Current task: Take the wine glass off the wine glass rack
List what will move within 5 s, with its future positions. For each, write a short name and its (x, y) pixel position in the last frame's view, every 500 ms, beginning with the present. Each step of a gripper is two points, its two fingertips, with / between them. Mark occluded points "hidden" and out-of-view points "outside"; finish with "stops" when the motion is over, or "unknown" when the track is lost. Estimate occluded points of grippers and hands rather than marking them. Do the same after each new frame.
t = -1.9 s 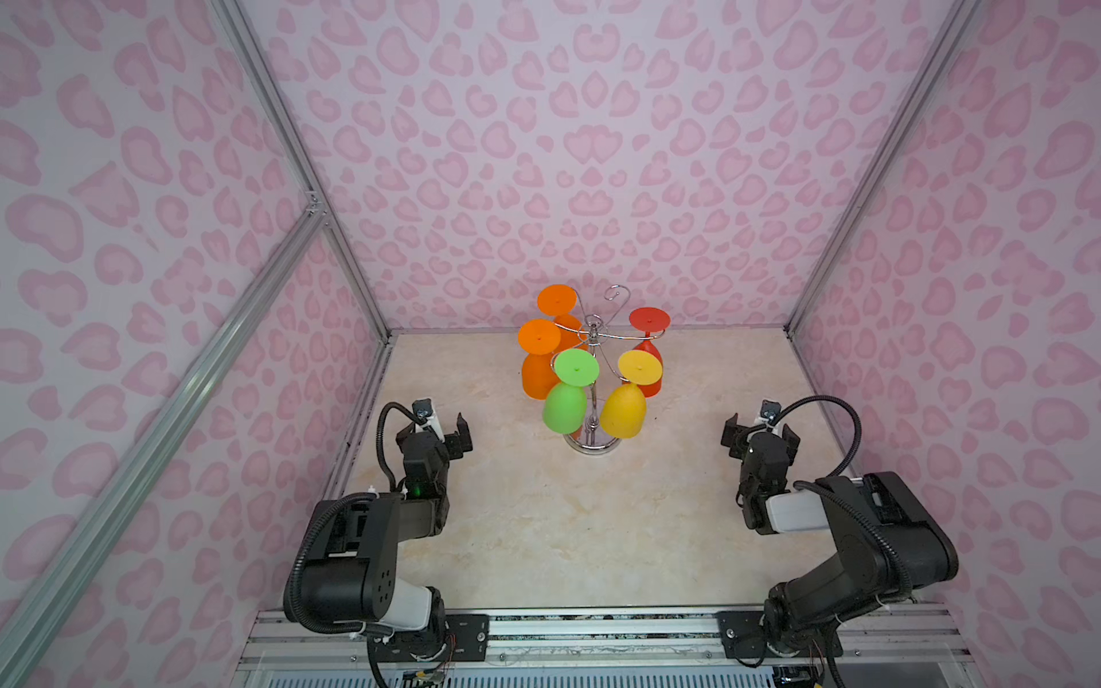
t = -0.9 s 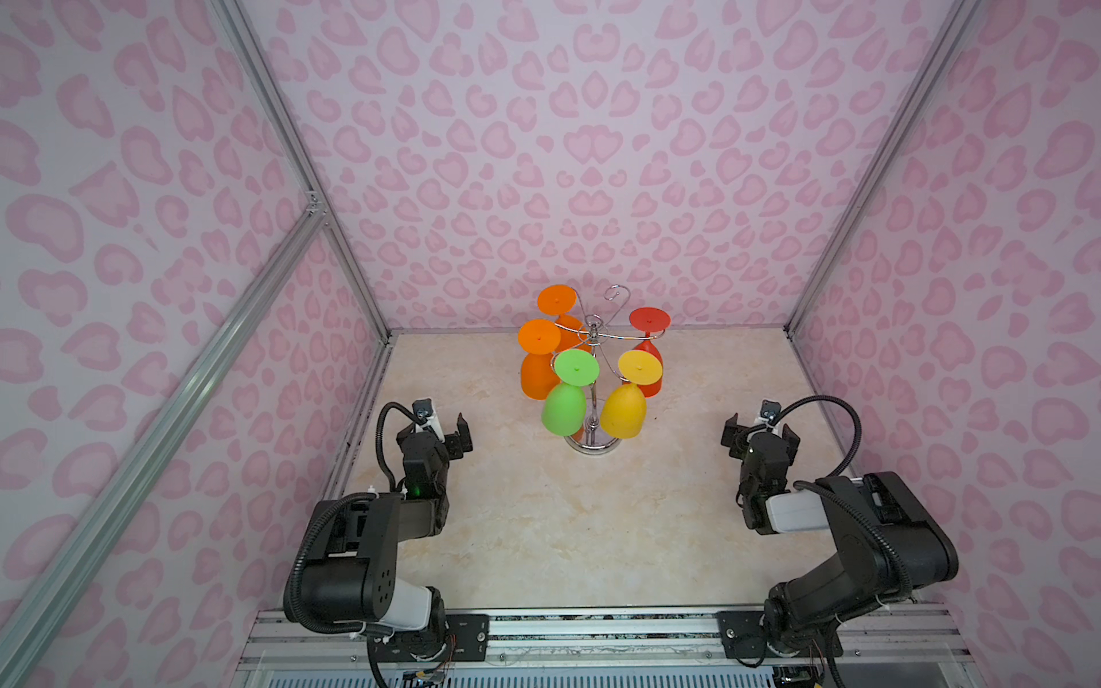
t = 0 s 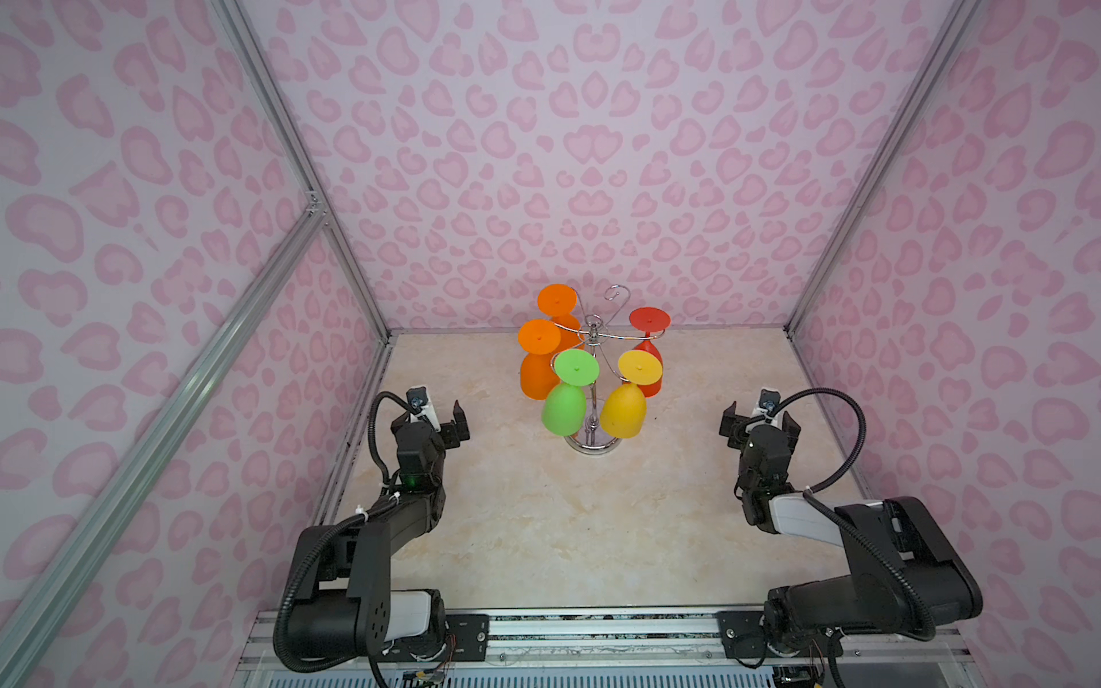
robot's left gripper: (414, 410)/(458, 404) (424, 380)/(470, 375) (446, 379)/(491, 379) stops
robot's right gripper: (736, 404)/(782, 413) (739, 344)/(779, 356) (697, 314)/(710, 330) (671, 299)/(673, 314) (664, 306)/(666, 318) (658, 312)/(661, 320) (659, 313)/(661, 317) (663, 311)/(663, 312) (664, 312)/(664, 312) (669, 308)/(669, 309) (675, 312)/(675, 313)

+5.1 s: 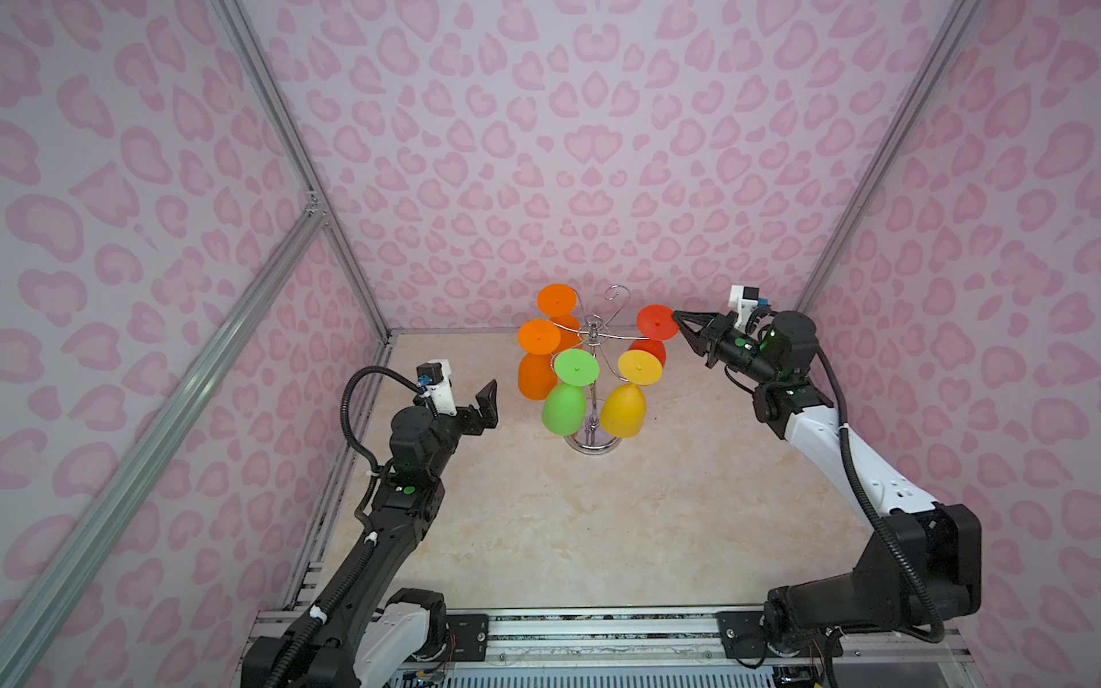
red wine glass: (650, 342) (644, 338) (637, 333) (665, 312) (703, 282) (688, 263) (624, 277) (602, 289) (594, 299) (585, 303) (581, 302)
robot's left gripper: (451, 381)/(494, 382) (451, 381)/(494, 382) (451, 381)/(494, 382) (450, 382)/(494, 383) (436, 372)/(482, 372) (466, 319)/(506, 332) (530, 304)/(551, 329) (558, 304)/(569, 335) (563, 311)/(570, 339) (561, 331)/(563, 339) (560, 331)/(561, 334)
robot's right gripper: (674, 314)/(674, 315) (658, 312)/(658, 312) (654, 299)/(654, 300) (690, 284)/(689, 284) (746, 255)/(746, 255) (739, 246)/(739, 246) (685, 262)/(685, 262) (672, 274)/(671, 274) (667, 278)/(666, 278) (661, 277)/(661, 277) (657, 279)/(652, 279)

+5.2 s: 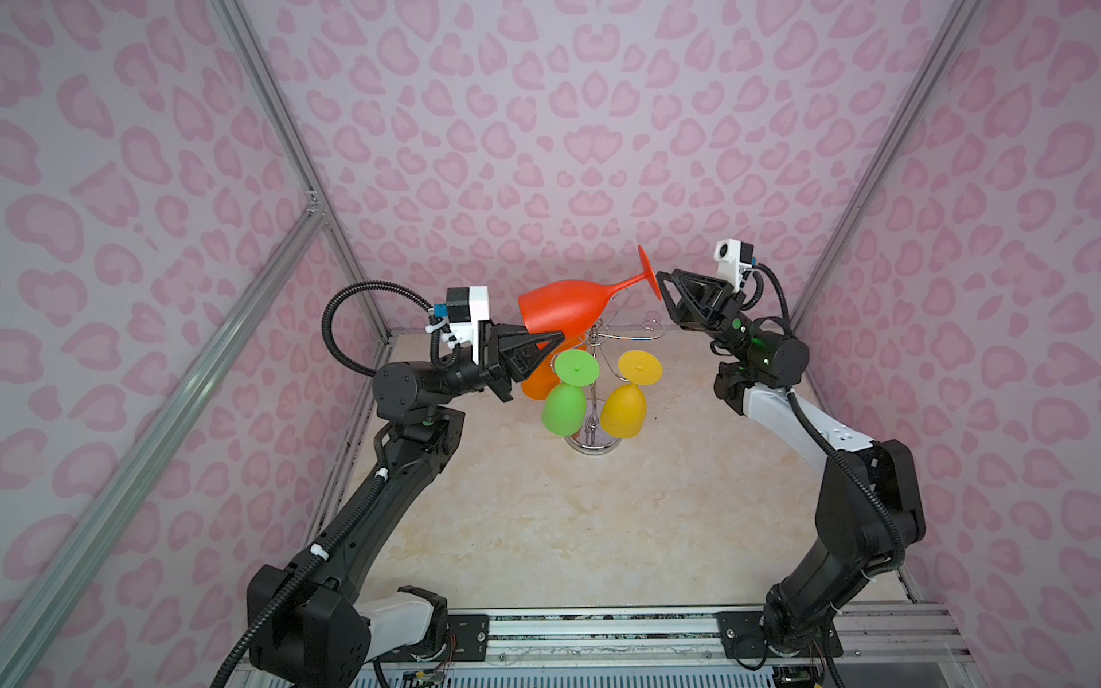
red wine glass: (581, 301) (599, 336) (613, 407) (614, 473) (603, 488) stops
robot's left gripper: (562, 333)/(562, 335) (577, 351)/(577, 354) (607, 438)/(608, 441) (608, 490)/(609, 493) (606, 508)/(607, 511) (606, 509)/(608, 514) (602, 491)/(609, 513) (569, 444)/(584, 476) (506, 383)/(551, 414) (469, 360)/(524, 374) (463, 362)/(519, 375)
robot's right gripper: (675, 273)/(660, 275) (707, 270)/(700, 276) (716, 337)/(728, 346) (726, 367)/(739, 376) (724, 373)/(737, 382) (722, 376)/(735, 384) (721, 377)/(734, 385) (719, 366)/(731, 375) (672, 353)/(677, 360) (653, 359)/(658, 365) (650, 359)/(653, 363)

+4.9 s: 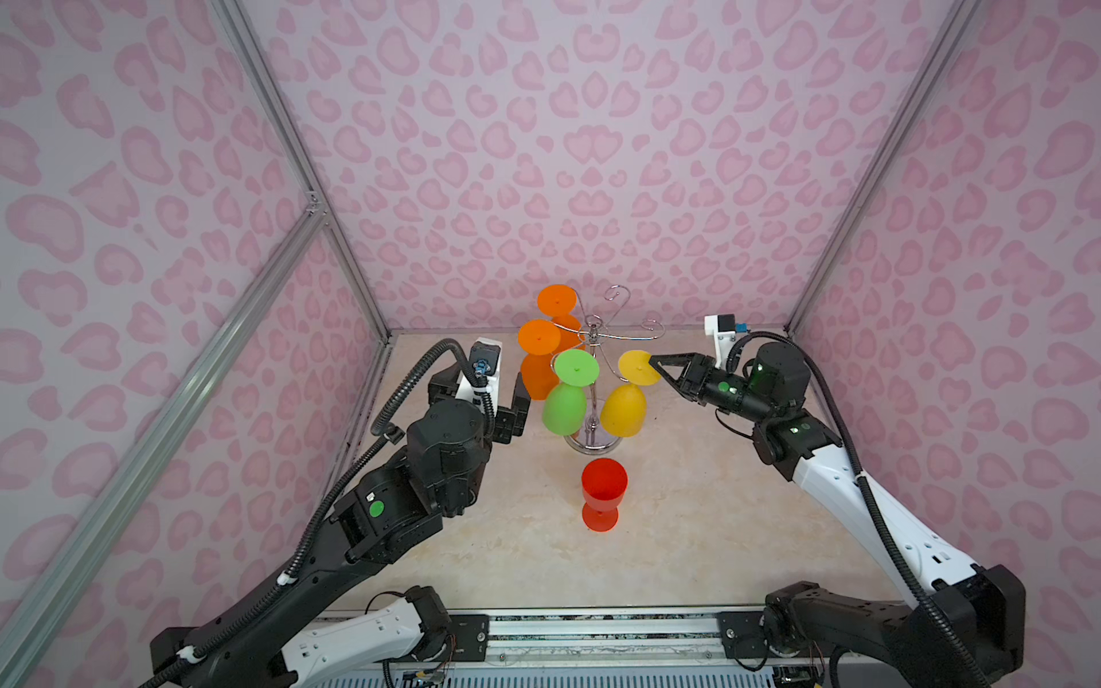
yellow wine glass: (630, 396) (630, 391) (634, 381) (624, 377) (621, 374) (623, 377) (622, 383) (615, 385) (613, 378) (620, 371) (661, 363)
robot's right gripper: (650, 359)/(653, 363) (650, 361)/(651, 362) (651, 357)/(651, 357) (649, 349)/(649, 349) (638, 347)/(638, 347) (643, 352)/(643, 352) (642, 358)/(642, 358) (633, 359)/(633, 359) (625, 351)/(625, 351) (634, 343)/(634, 343) (668, 338)/(668, 338)

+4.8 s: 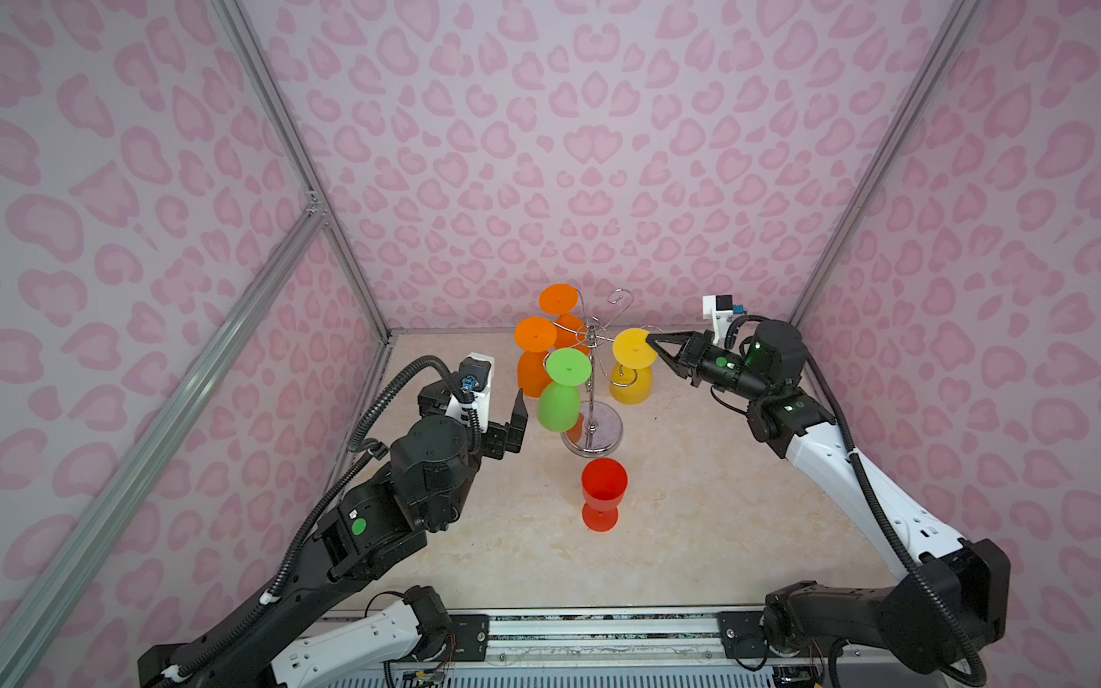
yellow wine glass: (633, 366) (717, 358) (715, 323) (665, 306) (635, 303) (627, 310) (622, 320) (612, 323) (589, 345) (551, 386) (526, 423)
robot's left gripper: (458, 374)/(519, 390) (473, 373)/(533, 391) (539, 353)/(583, 389) (583, 322)/(600, 363) (594, 319)/(602, 354) (596, 324)/(600, 340) (599, 347)/(599, 349) (591, 348)/(591, 351) (571, 377)/(572, 380) (535, 420)/(536, 422) (513, 451)/(514, 453)
robot's right gripper: (649, 338)/(649, 338) (739, 335)/(739, 335) (767, 290)/(767, 290) (726, 284)/(725, 284) (706, 290)/(705, 290) (699, 295)/(698, 295) (693, 293)/(692, 293) (705, 301)/(685, 303) (698, 305)/(697, 307) (693, 349)/(705, 353) (695, 354)/(708, 359)

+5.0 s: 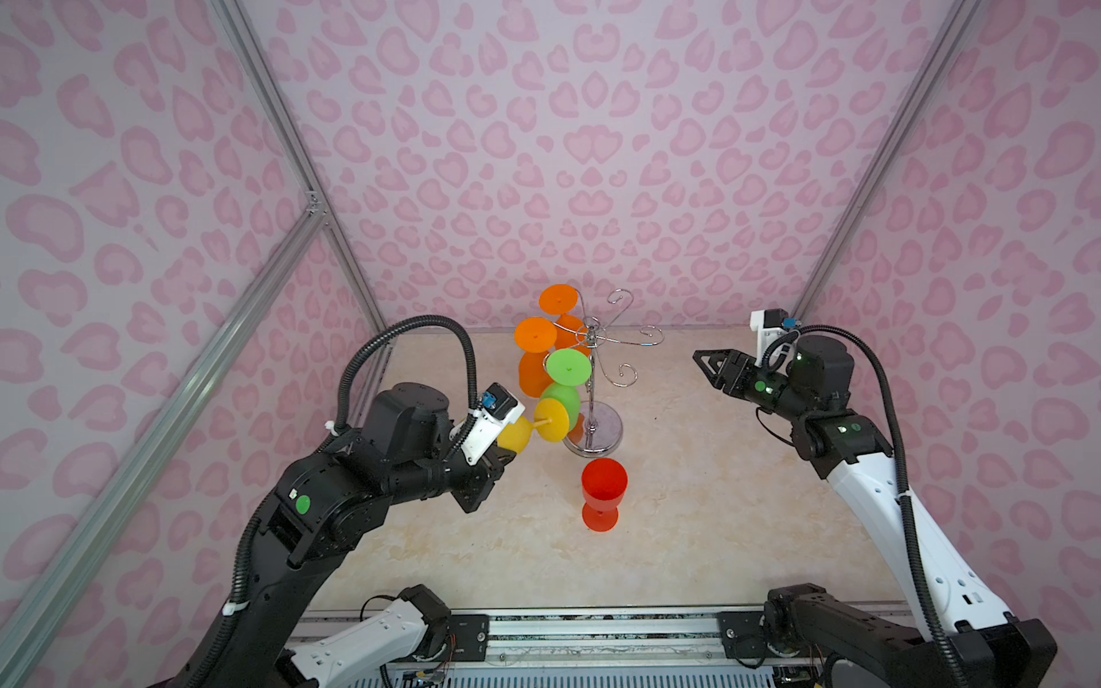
yellow wine glass: (525, 425) (525, 451) (525, 480) (528, 497) stops
robot's left gripper: (513, 454)/(514, 456) (515, 482)/(517, 484) (524, 500)/(525, 502) (539, 511)/(540, 513) (542, 513)/(543, 515) (543, 515)/(544, 516) (540, 507)/(548, 518) (528, 471)/(545, 491) (505, 408)/(549, 432) (531, 389)/(559, 384) (547, 403)/(565, 390)

